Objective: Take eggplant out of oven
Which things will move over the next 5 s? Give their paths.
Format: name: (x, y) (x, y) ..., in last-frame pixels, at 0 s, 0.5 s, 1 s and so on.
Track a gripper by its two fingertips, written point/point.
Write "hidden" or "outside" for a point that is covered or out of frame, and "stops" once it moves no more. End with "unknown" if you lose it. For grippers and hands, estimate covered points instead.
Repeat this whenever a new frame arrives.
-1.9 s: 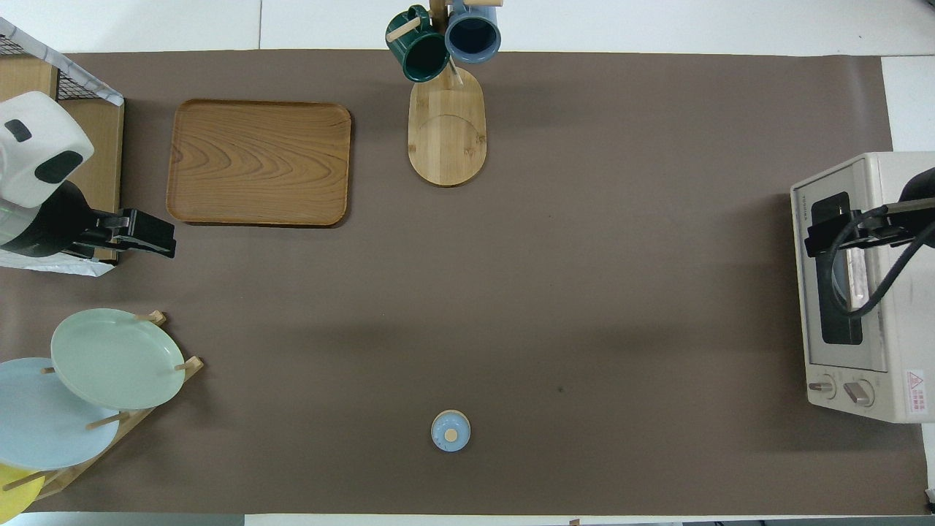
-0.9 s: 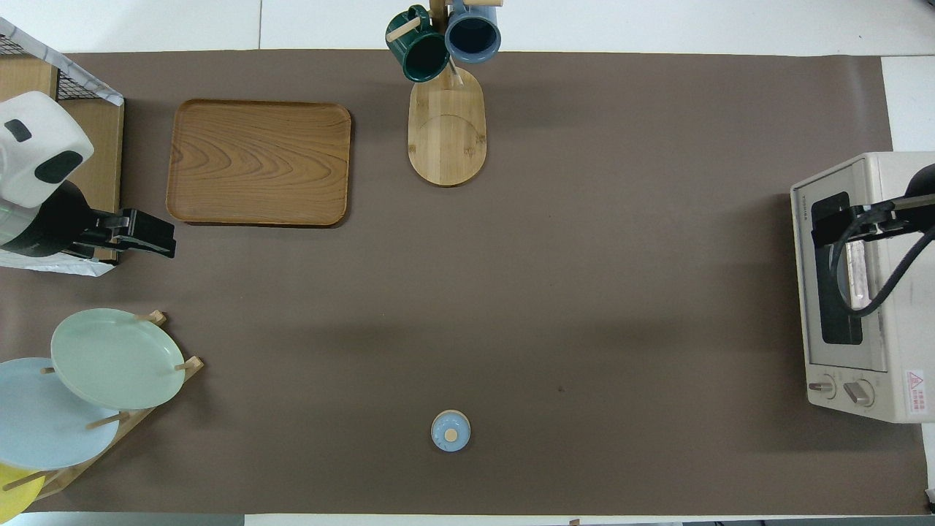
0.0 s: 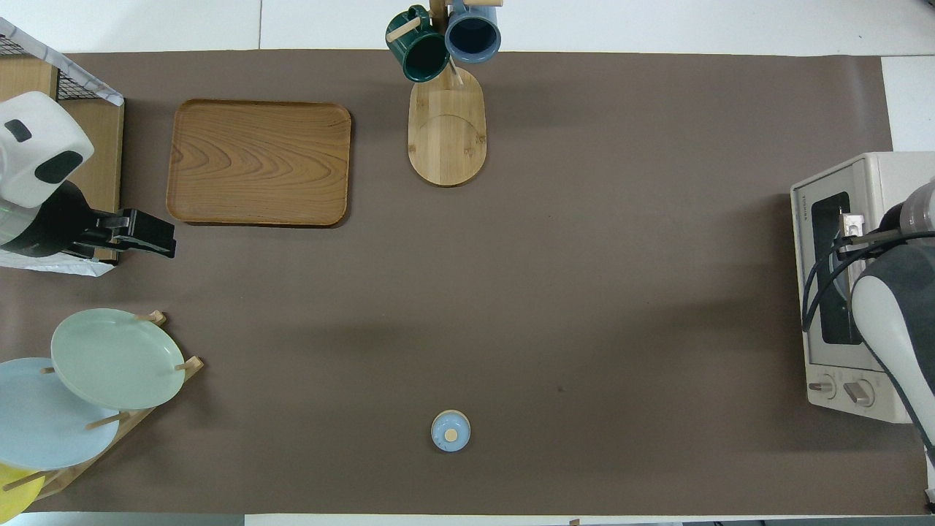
toaster oven door: (839, 267) (837, 267) (805, 269) (775, 272) (761, 274) stops
light blue plate: hidden hidden hidden hidden hidden hidden hidden (827, 253) (821, 248) (718, 254) (533, 277)
dark purple eggplant: hidden hidden hidden hidden hidden hidden hidden hidden hidden (720, 257) (549, 281)
robot's right gripper: (863, 250)/(862, 250) (858, 253)/(858, 253) (793, 253)/(792, 253) (724, 257)/(724, 257) (705, 261)/(705, 261) (691, 257)/(691, 257) (756, 248)/(735, 250) (782, 259)/(763, 261) (771, 262)/(769, 262) (624, 262)/(622, 262) (468, 278)/(467, 278)

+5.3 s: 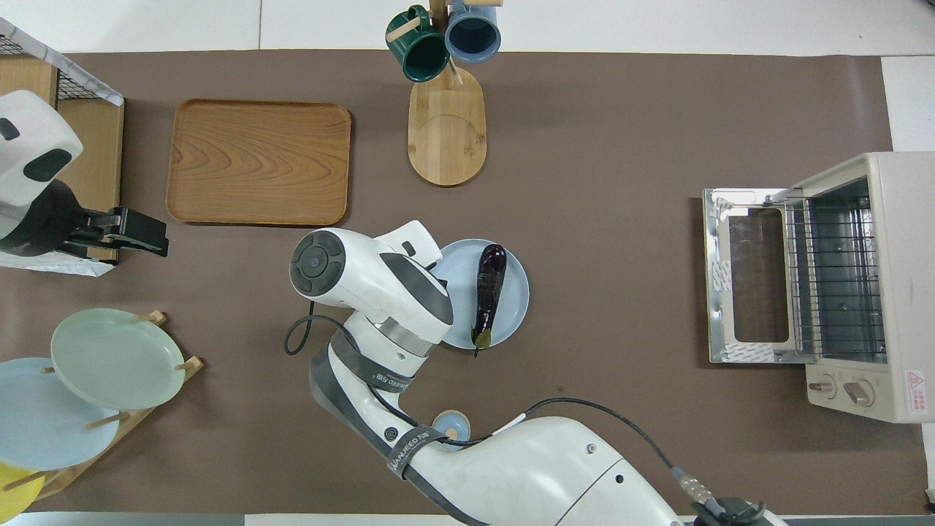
toaster oven door: (757, 275) (757, 275) (757, 275) (757, 275) (758, 275) (776, 273) (830, 268) (839, 267) stops
dark purple eggplant: (488, 295) (492, 289) (492, 289) (492, 289) (492, 289) (492, 289) (492, 289) (492, 289) (492, 289) (481, 285) (390, 245)
robot's left gripper: (159, 246)/(82, 247) (160, 246)/(83, 247) (246, 250)/(174, 243) (408, 290)/(347, 274) (500, 311)/(448, 291) (520, 309)/(472, 290) (517, 304)/(470, 286) (510, 301)/(471, 287) (493, 292)/(474, 285) (490, 290)/(471, 285) (382, 219)/(360, 219)
robot's right gripper: (430, 285)/(428, 285) (439, 246)/(410, 241) (548, 234)/(547, 234) (660, 254)/(660, 254) (700, 266)/(699, 266) (740, 256)/(739, 256) (864, 259)/(863, 259) (849, 246)/(848, 246) (850, 243)/(805, 249) (879, 238)/(801, 246) (885, 240)/(807, 246)

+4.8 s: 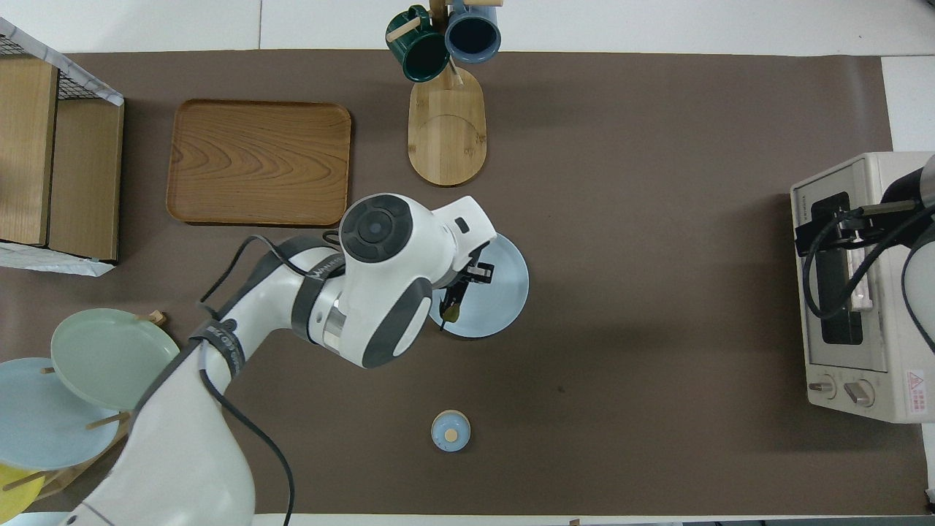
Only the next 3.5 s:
dark purple eggplant: (463, 276) (257, 187) (238, 157) (241, 153) (254, 155) (281, 156) stops
robot's left gripper: (437, 250)/(415, 248) (262, 185)/(241, 189) (247, 157)/(228, 161) (249, 153)/(229, 156) (236, 134)/(182, 143) (153, 159)/(80, 169) (135, 231)/(55, 242) (140, 244)/(60, 254)
robot's right gripper: (883, 239)/(806, 247) (897, 245)/(822, 247) stops

